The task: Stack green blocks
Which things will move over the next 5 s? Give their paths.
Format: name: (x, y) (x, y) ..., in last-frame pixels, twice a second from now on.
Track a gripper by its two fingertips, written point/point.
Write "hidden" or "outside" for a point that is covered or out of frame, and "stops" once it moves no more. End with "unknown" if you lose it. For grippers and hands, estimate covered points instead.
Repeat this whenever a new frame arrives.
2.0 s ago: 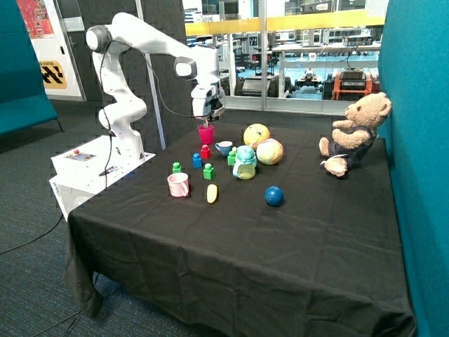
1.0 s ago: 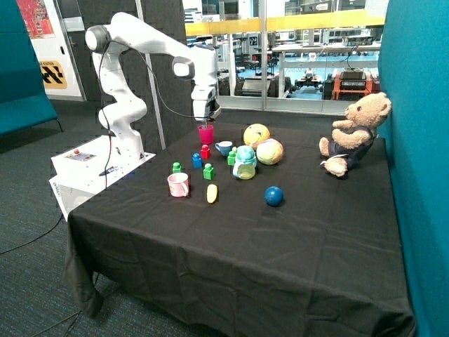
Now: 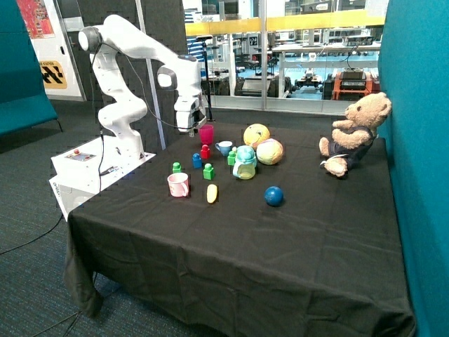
gripper: (194, 136)/(196, 134) (193, 143)/(198, 138) (190, 148)/(196, 142) (185, 152)/(190, 146) (180, 156)/(185, 150) (178, 159)/(183, 153) (175, 161)/(180, 156) (174, 163)/(179, 158) stops

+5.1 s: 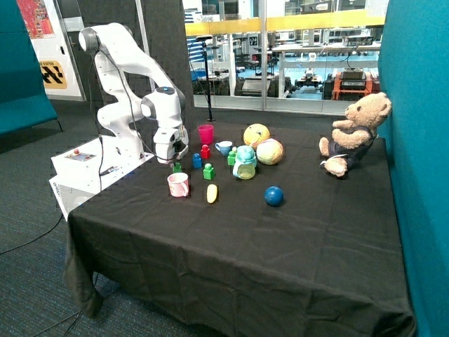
green toy block: (177, 170) (177, 170) (177, 170) (177, 170) (178, 169) (182, 162) (187, 156) (194, 150) (202, 145) (211, 143) (217, 141)
gripper: (174, 167)/(179, 162) (172, 169)/(177, 164) (173, 169)/(178, 164) (176, 168)/(178, 165) (177, 167)/(179, 165) (181, 160)/(183, 157) (186, 153)/(188, 151) (193, 147)/(195, 144) (201, 143)/(203, 141) (210, 139)/(211, 137) (216, 138)/(217, 136)

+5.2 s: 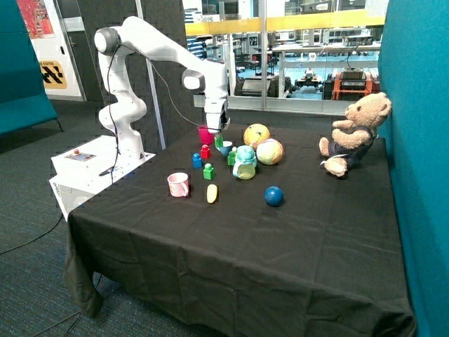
green toy block: (219, 140) (222, 140) (225, 141) (227, 142) (228, 143) (230, 144) (230, 146) stops
gripper: (219, 138)/(220, 135) (223, 137)/(224, 135) (225, 138)/(226, 136) (229, 139)/(229, 136) (230, 139)/(231, 137) (230, 141)/(231, 139) (231, 143)/(231, 141) stops

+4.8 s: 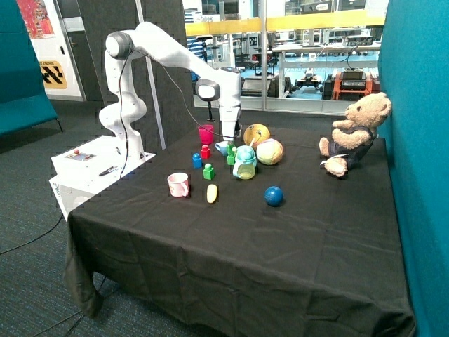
gripper: (231, 144)/(232, 142) (231, 145)/(232, 143) (232, 147)/(232, 145) (232, 147)/(233, 145) (233, 147)/(234, 144) (233, 146)/(233, 143) (232, 145)/(233, 143) (231, 143)/(232, 138) (227, 142)/(228, 137) (214, 147)/(218, 140) (207, 151)/(211, 145)

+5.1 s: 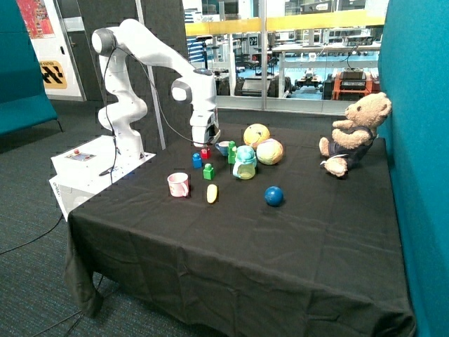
gripper: (206, 152)/(210, 147) (201, 155)/(205, 151) (203, 158)/(206, 155) (207, 160)/(209, 157) (205, 162)/(208, 158) (204, 163)/(208, 158) (203, 166)/(207, 160) (204, 167)/(208, 162) stops

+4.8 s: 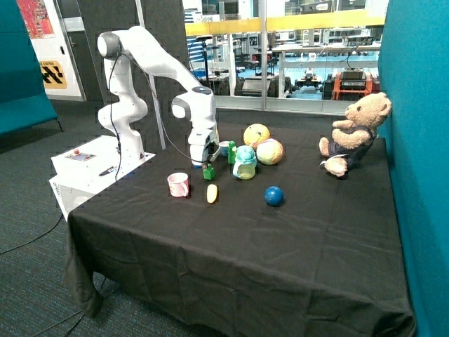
green toy block: (208, 172) (208, 172) (208, 172) (208, 170) (208, 164) (209, 156) (211, 149) (214, 143) (219, 137) (224, 133) (227, 133)
gripper: (206, 168)/(210, 164) (206, 169)/(209, 165) (206, 169)/(208, 166) (206, 167)/(208, 164) (205, 162)/(207, 159) (207, 151)/(209, 149) (209, 144)/(211, 142) (213, 138)/(214, 136) (218, 133)/(219, 131) (223, 130)/(224, 128) (226, 129)/(226, 127)

